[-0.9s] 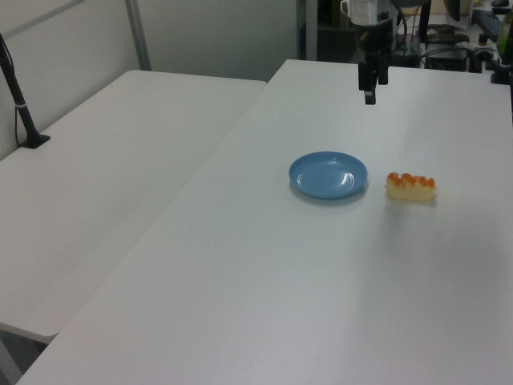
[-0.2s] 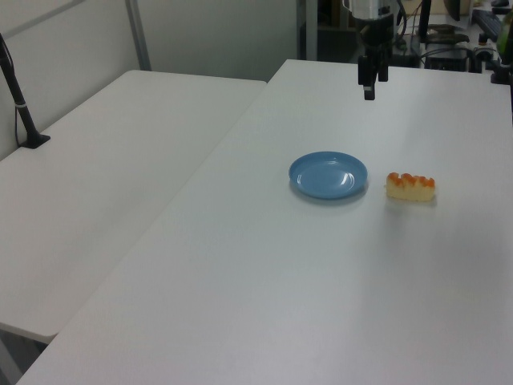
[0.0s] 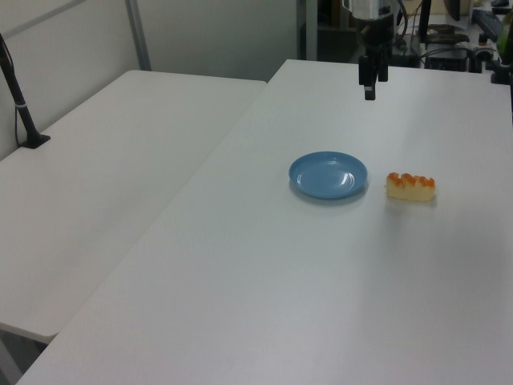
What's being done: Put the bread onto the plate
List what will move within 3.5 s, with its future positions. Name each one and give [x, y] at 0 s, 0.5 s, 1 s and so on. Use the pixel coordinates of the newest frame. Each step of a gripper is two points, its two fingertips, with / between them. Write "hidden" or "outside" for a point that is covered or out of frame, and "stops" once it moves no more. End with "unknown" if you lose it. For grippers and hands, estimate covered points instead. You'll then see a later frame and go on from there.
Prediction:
bread loaf: [410, 187] [410, 187] [410, 187] [410, 189] [396, 170] [356, 152] [331, 165] [328, 174]
gripper: [383, 83]/[371, 100] [408, 101]/[405, 119] [420, 147]/[420, 167] [415, 177]/[417, 199] [408, 184]/[409, 192] [355, 138]/[353, 145] [337, 168]/[334, 183] [333, 142]/[326, 163]

